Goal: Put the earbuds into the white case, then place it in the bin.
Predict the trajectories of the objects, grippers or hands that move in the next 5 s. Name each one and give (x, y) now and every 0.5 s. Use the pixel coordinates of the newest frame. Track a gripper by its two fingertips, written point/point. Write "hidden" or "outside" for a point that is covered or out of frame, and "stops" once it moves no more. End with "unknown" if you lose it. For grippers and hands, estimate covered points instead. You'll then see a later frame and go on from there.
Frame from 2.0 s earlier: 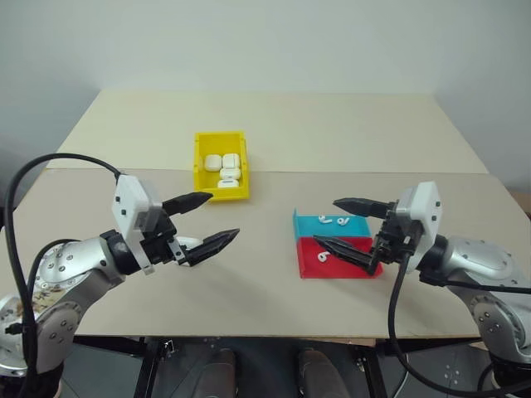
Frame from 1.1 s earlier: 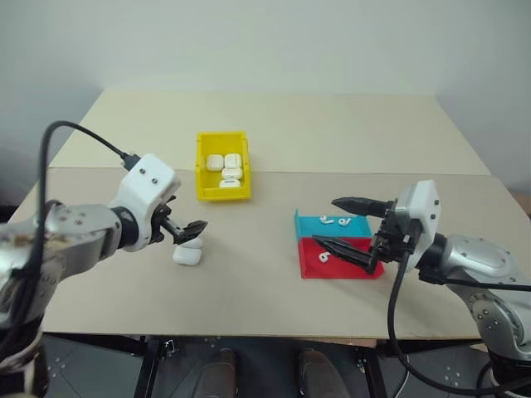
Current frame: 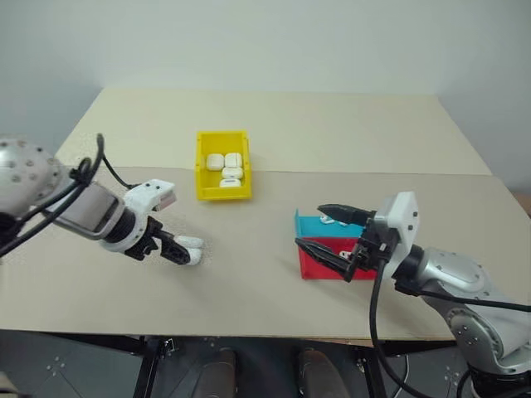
white earbud charging case: (187, 251) (187, 251) (187, 251) (187, 251) (163, 218) (164, 133) (269, 147) (282, 198) (279, 204) stops
left gripper: (158, 247)/(190, 260) (164, 248)/(196, 255) (172, 255)/(202, 260) (176, 253)/(200, 255) (150, 221)/(179, 222) (152, 134)/(187, 140) (275, 133)/(290, 167) (299, 184)/(298, 226) (294, 188)/(295, 231) stops
right gripper: (317, 208)/(295, 240) (314, 208)/(290, 240) (312, 206)/(288, 238) (309, 206)/(286, 239) (312, 203)/(290, 235) (324, 195)/(304, 230) (349, 201)/(337, 239) (334, 231)/(329, 259) (324, 242)/(324, 260) (322, 248)/(324, 259) (330, 212)/(329, 219)

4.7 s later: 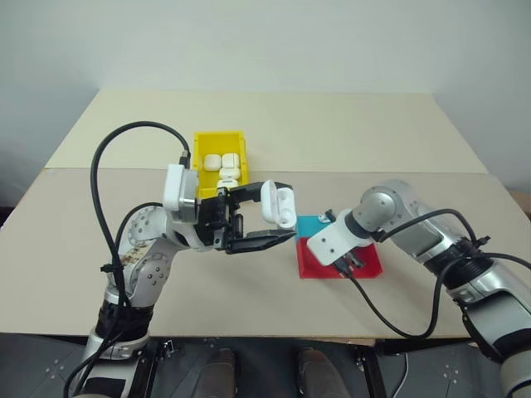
white earbud charging case: (279, 205) (284, 203) (289, 200) (294, 196) (297, 195) (297, 195) (288, 188) (279, 184) (272, 185) stops
white earbud: hidden hidden (348, 119) (320, 152) (304, 178) (304, 187) (294, 180) (284, 176) (277, 176) stops
left gripper: (293, 187)/(297, 232) (299, 187)/(301, 231) (304, 186)/(305, 230) (308, 183)/(310, 225) (310, 182)/(313, 223) (310, 182)/(314, 221) (301, 175)/(305, 215) (290, 171)/(296, 210) (283, 170)/(291, 210) stops
right gripper: (322, 251)/(324, 258) (336, 186)/(332, 193) (350, 120)/(341, 128) (322, 141)/(313, 150) (306, 166)/(296, 178) (314, 169)/(300, 198) (317, 175)/(313, 206) (319, 190)/(320, 216) (317, 209)/(320, 225) (317, 214)/(319, 224) (318, 203)/(318, 210)

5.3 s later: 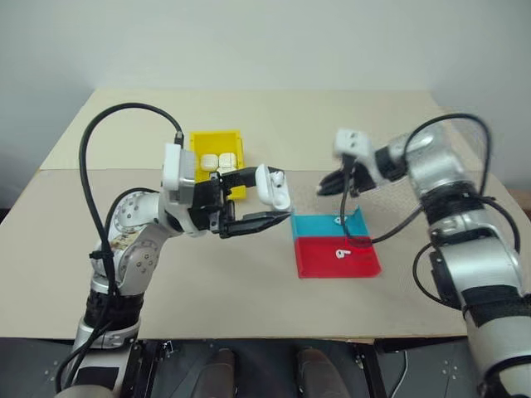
white earbud charging case: (273, 187) (280, 182) (290, 180) (290, 180) (288, 179) (289, 181) (291, 185) (292, 185) (292, 184) (293, 184) (305, 192)
white earbud: (278, 178) (285, 174) (291, 169) (295, 172) (293, 170) (294, 168) (297, 172) (298, 172) (298, 173) (298, 177) hidden
white earbud: (319, 190) (341, 148) (290, 174) (299, 177) (296, 188) (296, 190) (299, 194) (299, 193) (300, 192) (300, 192) (310, 200)
left gripper: (285, 172)/(291, 214) (293, 169)/(298, 208) (300, 167)/(308, 205) (300, 167)/(307, 204) (299, 167)/(305, 204) (299, 169)/(305, 205) (301, 172)/(307, 210) (302, 172)/(307, 209) (302, 172)/(308, 209) (303, 172)/(309, 209) (313, 178)/(319, 214)
right gripper: (319, 185)/(317, 193) (341, 141)/(336, 150) (291, 166)/(285, 177) (301, 168)/(293, 180) (306, 169)/(301, 201) (319, 155)/(316, 186) (312, 147)/(310, 150) (306, 154)/(304, 158) (306, 160)/(304, 163) (314, 158)/(312, 161) (284, 179)/(283, 183)

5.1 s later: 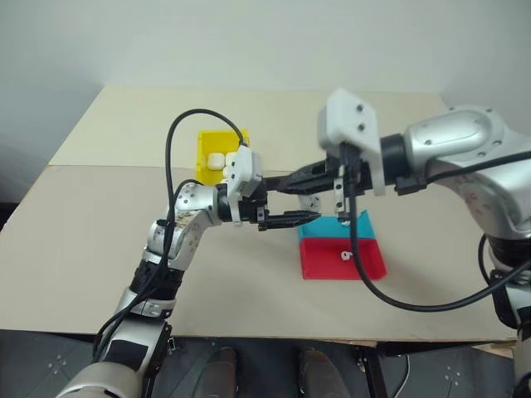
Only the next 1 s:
white earbud charging case: (308, 194) (267, 143) (232, 142)
left gripper: (315, 180)/(322, 215) (261, 131)/(283, 155) (216, 134)/(248, 136)
right gripper: (276, 185)/(275, 188) (337, 158)/(336, 162) (321, 180)/(320, 183)

